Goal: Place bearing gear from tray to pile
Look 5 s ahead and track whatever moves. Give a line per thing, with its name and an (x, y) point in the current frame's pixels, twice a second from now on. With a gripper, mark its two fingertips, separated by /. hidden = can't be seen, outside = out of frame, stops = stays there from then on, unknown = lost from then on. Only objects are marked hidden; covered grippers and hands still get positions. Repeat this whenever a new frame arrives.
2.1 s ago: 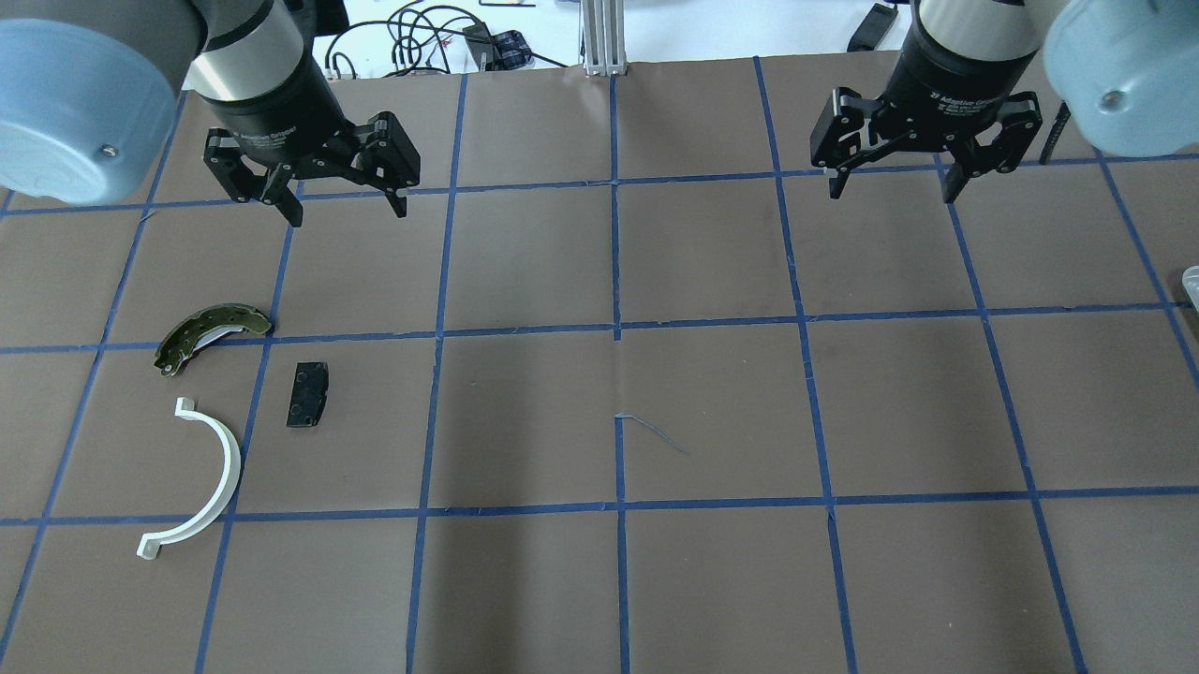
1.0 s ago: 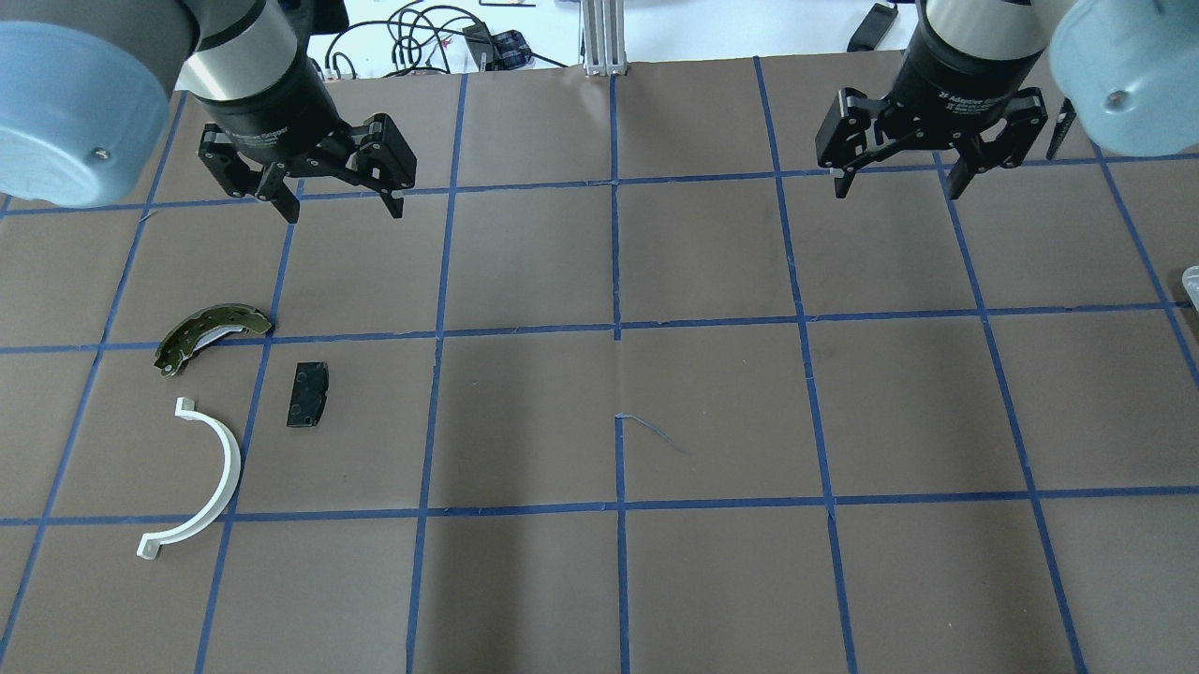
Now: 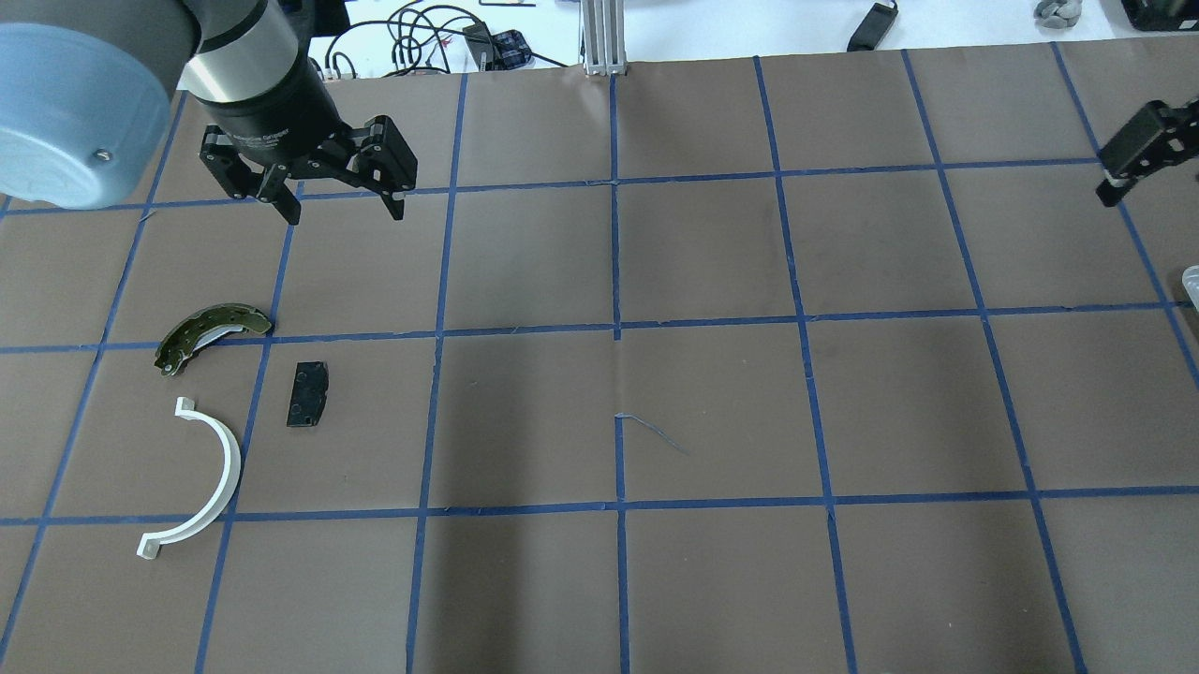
robot's right gripper: (1118, 196)/outside outside outside outside outside outside outside outside outside outside outside

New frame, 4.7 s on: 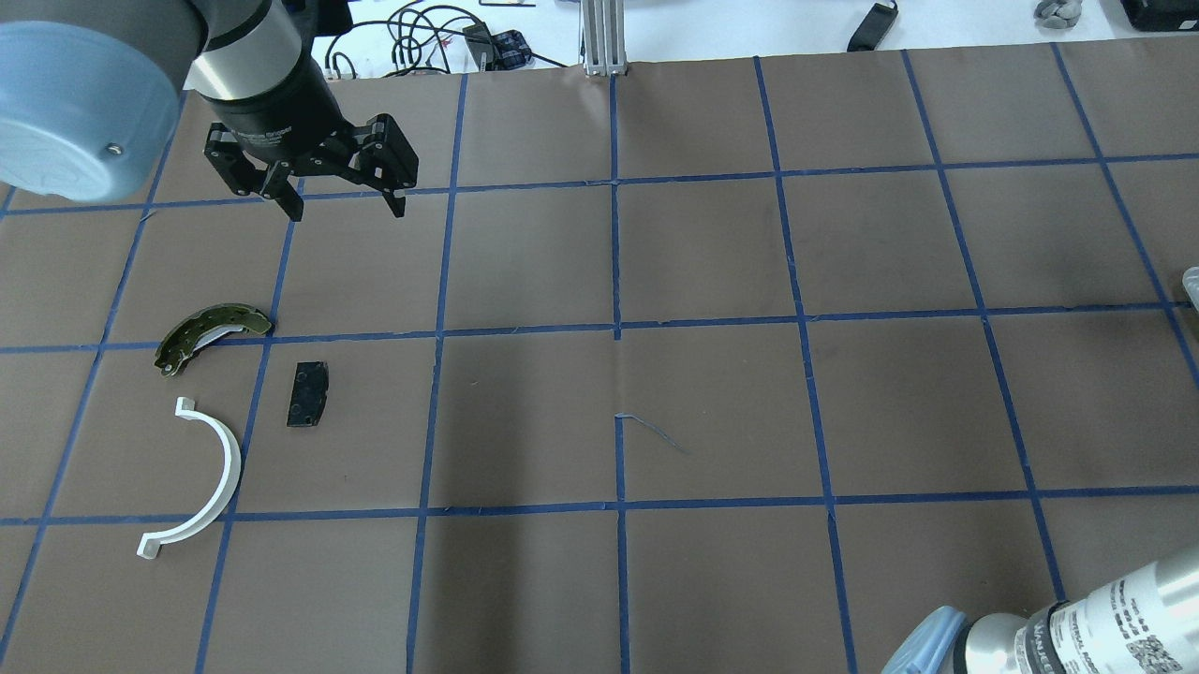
small black bearing gear: hidden hidden (978, 270) (807, 307) (658, 363) (614, 381) stops
robot's left gripper: (304, 213)/(397, 209) (303, 214)/(397, 209) (303, 214)/(397, 210) (304, 215)/(397, 210) (303, 212)/(396, 207) (303, 217)/(396, 213) (311, 221)/(403, 217) (366, 248)/(454, 247) (488, 308)/(565, 301) (551, 363)/(620, 357) (560, 383)/(627, 378)
robot's right gripper: outside (1156, 283)/(1174, 279) (977, 266)/(996, 264) (798, 302)/(816, 303) (653, 360)/(670, 362) (607, 377)/(625, 380) (603, 353)/(650, 360) (740, 283)/(817, 286) (849, 243)/(947, 245) (859, 220)/(963, 224) (850, 220)/(954, 220)

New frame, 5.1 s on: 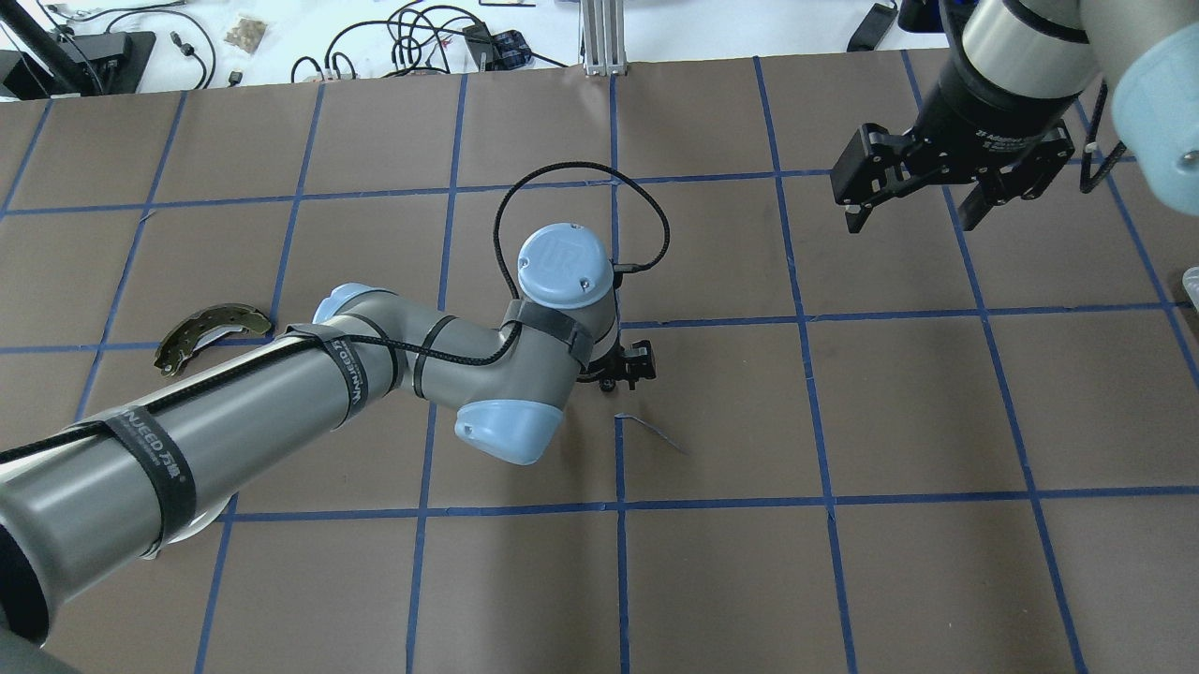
small black bearing gear: (607, 384) (607, 384) (607, 384) (607, 384) (609, 382) (545, 377) (471, 371) (388, 374) (292, 392) (266, 407) (264, 416)
robot's left gripper: (561, 386)/(628, 381) (569, 392)/(635, 388) (578, 386)/(639, 382) (582, 383)/(637, 381) (601, 381)/(618, 381) (589, 365)/(607, 366) (505, 358)/(523, 361) (361, 370)/(378, 375) (267, 389)/(282, 394) (261, 404)/(277, 406) (257, 412)/(274, 414)

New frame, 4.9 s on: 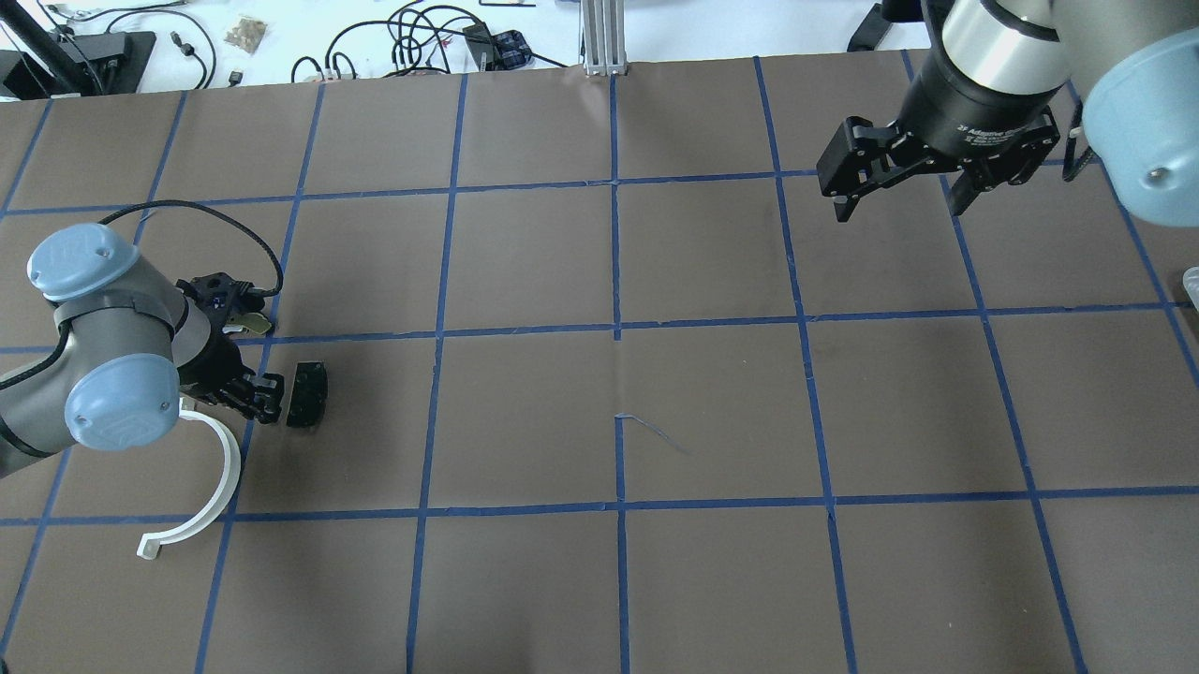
robot's left gripper: (257, 412)/(274, 414) (228, 397)/(290, 404) (235, 363)/(303, 370) (252, 326)/(327, 327) (272, 287)/(355, 283) (312, 260)/(405, 256) (324, 250)/(418, 248) stops
robot's right gripper: (844, 211)/(949, 206) (840, 208)/(945, 203) (839, 205)/(943, 201) (839, 208)/(943, 203) (836, 210)/(940, 205) (835, 211)/(939, 206) (837, 210)/(941, 204) (839, 205)/(943, 199) (847, 211)/(951, 204) (925, 208)/(1028, 197) (1173, 238)/outside

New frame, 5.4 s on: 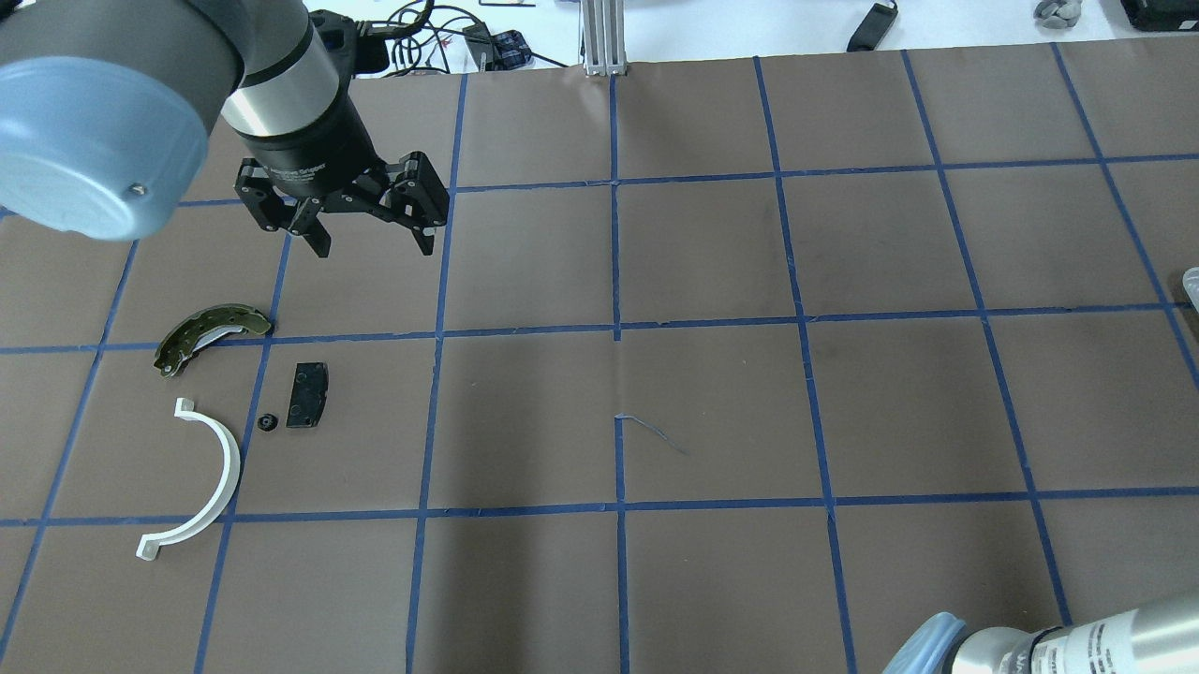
robot's right gripper: outside outside outside outside outside outside outside outside outside outside (1088, 244)/(1105, 241)

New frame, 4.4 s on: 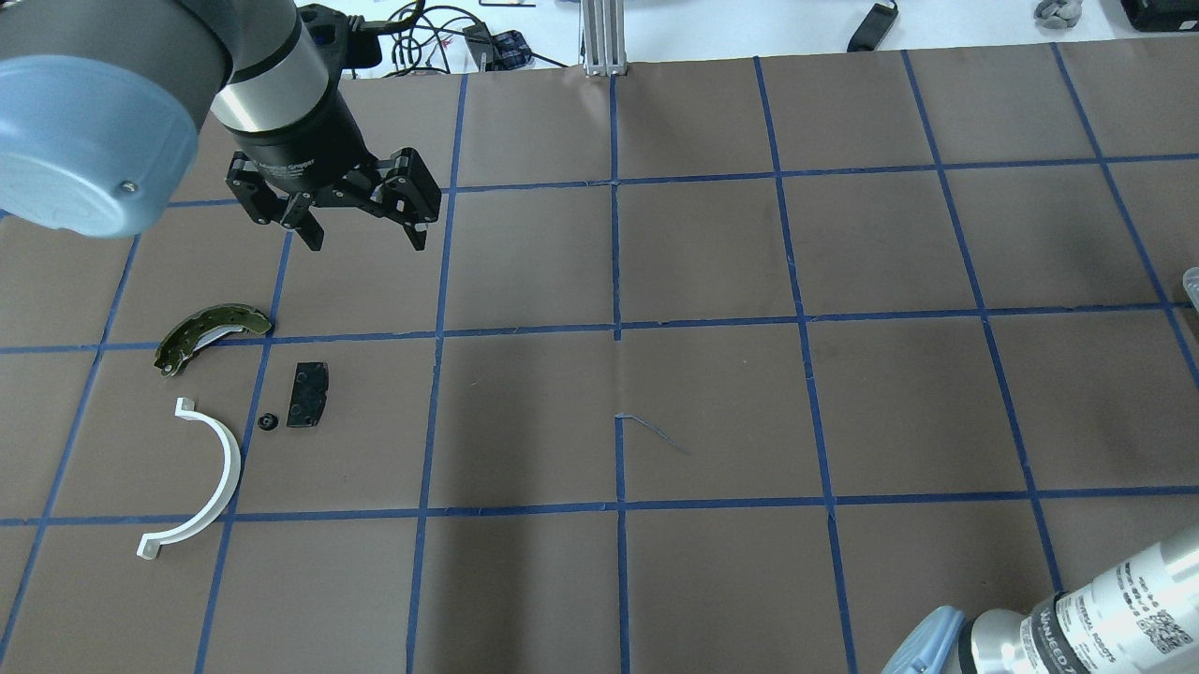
small black bearing gear: hidden hidden (860, 277) (694, 328) (625, 363) (613, 370) (609, 373) stops
robot's left gripper: (324, 243)/(418, 242) (328, 243)/(421, 243) (328, 244)/(421, 243) (326, 243)/(420, 242) (324, 244)/(418, 243) (323, 245)/(417, 244) (325, 249)/(418, 248) (367, 254)/(457, 250) (493, 299)/(576, 294) (546, 343)/(618, 341) (562, 376)/(630, 376)
robot's right gripper: outside (1124, 246)/(1141, 243) (903, 266)/(922, 265) (694, 320)/(712, 322) (614, 362)/(632, 363) (603, 356)/(646, 358) (676, 290)/(747, 288) (787, 218)/(870, 213) (827, 158)/(930, 153) (840, 171)/(943, 157) (831, 215)/(929, 200)

